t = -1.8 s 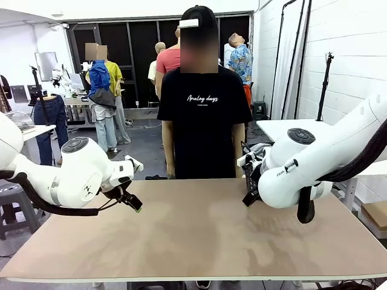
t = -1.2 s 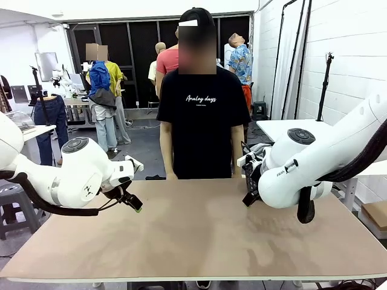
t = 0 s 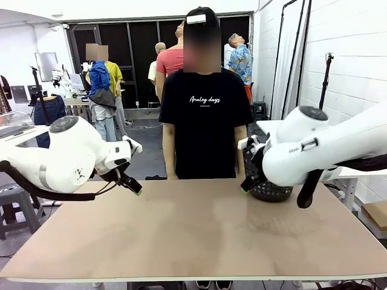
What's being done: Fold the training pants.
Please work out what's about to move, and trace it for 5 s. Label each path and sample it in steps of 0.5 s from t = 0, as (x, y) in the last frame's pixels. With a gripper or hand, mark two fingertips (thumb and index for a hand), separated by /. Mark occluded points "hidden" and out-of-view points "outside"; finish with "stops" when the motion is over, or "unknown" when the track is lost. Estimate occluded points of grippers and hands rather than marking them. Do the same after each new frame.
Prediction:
gray training shorts: (271, 167) (271, 167) (271, 167) (271, 167) (271, 166) (271, 166) (271, 165) (270, 150) (252, 101) (203, 91) (184, 117)
hand on the left: (178, 183)/(176, 193) (185, 182)/(183, 192) (191, 182)/(188, 192) (207, 168)/(206, 177) (233, 146)/(234, 154) (247, 145)/(246, 152) (260, 144)/(259, 151) (265, 129)/(265, 138) (232, 83)/(230, 86) (186, 77)/(181, 73) (182, 117)/(174, 115)
hand on the right: (237, 182)/(239, 191) (243, 181)/(246, 190) outside outside outside outside outside outside (247, 145)/(249, 152) (235, 145)/(238, 153) (211, 104)/(211, 113)
robot's left gripper: (140, 196)/(123, 186) (139, 182)/(121, 171) (139, 172)/(121, 160) stops
robot's right gripper: (262, 184)/(245, 194) (269, 162)/(250, 172) (270, 157)/(251, 167) (271, 154)/(252, 164) stops

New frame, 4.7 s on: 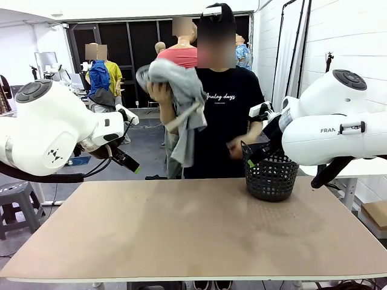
gray training shorts: (178, 100) (188, 123) (195, 138) (196, 133) (187, 140) (199, 146) (200, 169) (195, 162) (191, 154) (193, 138) (185, 121)
hand on the left: (169, 86)/(163, 83) (181, 128)/(175, 130) (177, 156)/(177, 166) (184, 118)/(185, 122) (186, 100)/(189, 107) (188, 115)/(190, 121) (167, 129)/(167, 138) (158, 117)/(159, 125) (149, 104)/(151, 112) (150, 81)/(153, 89) (141, 51)/(140, 58)
hand on the right: (227, 144)/(230, 153) (213, 103)/(212, 109) (216, 101)/(213, 100) (215, 98)/(210, 95) (207, 103)/(204, 108) (221, 95)/(218, 100) (225, 127)/(222, 135) (224, 114)/(221, 122) (223, 100)/(221, 109) (229, 79)/(226, 87) (232, 47)/(228, 58)

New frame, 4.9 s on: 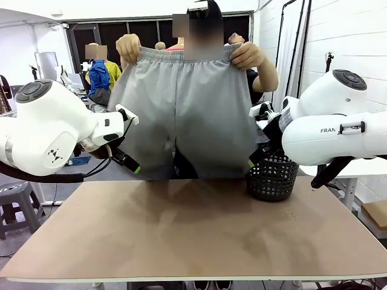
gray training shorts: (184, 117) (187, 138) (197, 144) (202, 143) (204, 129) (189, 93) (193, 96) (191, 102) (188, 108) (189, 109) (191, 110)
hand on the left: (140, 49)/(140, 58) (147, 57)/(143, 60) (181, 56)/(181, 55) (189, 62)/(193, 63) (181, 57)/(187, 68) (169, 2)/(170, 11) (170, 9)/(168, 21) (176, 20)/(174, 30) (181, 31)/(179, 38) (185, 33)/(182, 41) (187, 33)/(185, 42)
hand on the right: (235, 49)/(230, 58) (224, 41)/(216, 57) (210, 57)/(204, 67) (209, 57)/(204, 66) (216, 39)/(211, 44) (212, 6)/(206, 11) (212, 22)/(205, 30) (215, 79)/(211, 87) (217, 135)/(217, 144) (221, 154)/(221, 163) (226, 164)/(225, 173)

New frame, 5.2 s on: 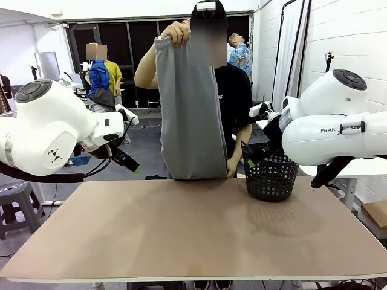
gray training shorts: (192, 110) (193, 116) (195, 123) (191, 131) (188, 132) (190, 131) (195, 134) (198, 144) stops
hand on the left: (188, 33)/(186, 42) (187, 47)/(183, 59) (185, 62)/(181, 76) (186, 80)/(185, 92) (189, 84)/(189, 93) (204, 83)/(196, 95) (227, 86)/(207, 103) (225, 96)/(207, 116) (227, 99)/(209, 119) (230, 100)/(209, 119) (228, 100)/(205, 120)
hand on the right: (227, 168)/(226, 177) (220, 125)/(216, 134) (212, 83)/(206, 90) (201, 79)/(196, 85) (204, 85)/(207, 95) outside outside outside outside outside outside
robot's left gripper: (137, 172)/(119, 160) (137, 172)/(119, 160) (137, 172)/(119, 160) (137, 172)/(119, 160) (137, 172)/(119, 160) (137, 172)/(119, 160) (137, 172)/(119, 160) (137, 172)/(119, 160) (137, 172)/(119, 160) (137, 172)/(119, 160) (132, 177)/(118, 161)

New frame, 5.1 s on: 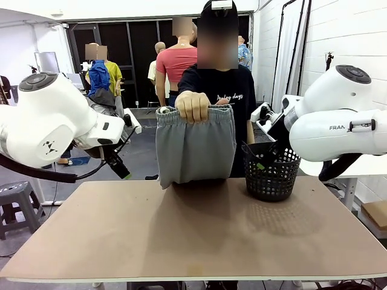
robot's left gripper: (129, 178)/(117, 160) (120, 176)/(116, 154) (123, 161)/(118, 139) (125, 162)/(119, 140) (135, 163)/(130, 141) (146, 166)/(142, 144) (157, 165)/(154, 144) (154, 162)/(152, 141) (157, 165)/(155, 144) (162, 166)/(162, 146) (163, 166)/(163, 147)
robot's right gripper: (275, 151)/(261, 167) (271, 148)/(268, 169) (267, 142)/(265, 163) (266, 142)/(264, 163) (254, 146)/(253, 168) (246, 145)/(246, 166) (241, 146)/(241, 167) (240, 147)/(240, 167) (237, 143)/(237, 164) (235, 144)/(235, 165) (232, 143)/(232, 164)

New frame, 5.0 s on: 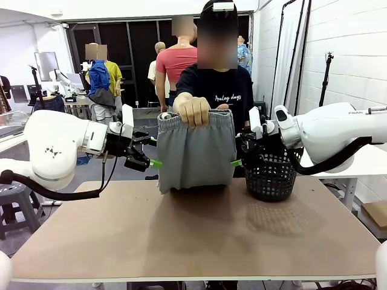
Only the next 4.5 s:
robot's left gripper: (163, 166)/(163, 147) (166, 162)/(164, 142) (173, 164)/(171, 144) (179, 158)/(176, 139) (183, 158)/(180, 138) (185, 153)/(183, 137) (187, 147)/(186, 141) stops
robot's right gripper: (232, 143)/(232, 164) (225, 143)/(226, 164) (220, 136)/(222, 158) (216, 135)/(218, 156) (215, 134)/(217, 155) (213, 132)/(215, 149) (211, 139)/(212, 144) (211, 142)/(211, 143) stops

